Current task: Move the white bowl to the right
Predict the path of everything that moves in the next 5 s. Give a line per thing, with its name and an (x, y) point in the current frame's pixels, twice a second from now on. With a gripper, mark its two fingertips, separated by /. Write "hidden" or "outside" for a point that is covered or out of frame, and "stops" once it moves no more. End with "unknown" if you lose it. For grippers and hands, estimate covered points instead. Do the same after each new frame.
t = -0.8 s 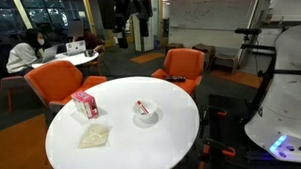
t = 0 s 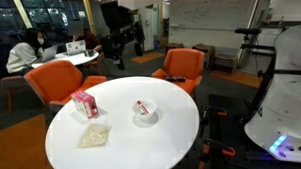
white bowl: (145, 110) (145, 110) (145, 110) (145, 110) (145, 110) (144, 110) (142, 109) (143, 108) (150, 104) (157, 100) (165, 98)
red and white marker: (143, 108) (143, 108) (143, 108) (143, 108) (143, 108) (143, 108) (141, 107) (142, 106) (149, 101) (155, 97) (164, 95)
gripper: (138, 57)/(122, 69) (137, 77)/(125, 90) (140, 87)/(128, 100) (139, 97)/(129, 109) (140, 102)/(131, 114) (139, 106)/(131, 118) (138, 111)/(134, 117) (135, 113)/(135, 114) (136, 109)/(135, 110) (147, 102)/(146, 103) (158, 98)/(157, 99)

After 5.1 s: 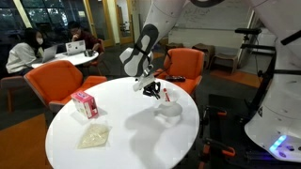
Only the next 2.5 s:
gripper: (159, 98)/(158, 98) (159, 96)/(158, 96) (161, 94)/(160, 94) (162, 91)/(159, 93) (154, 80)/(144, 83) (152, 61)/(138, 66)

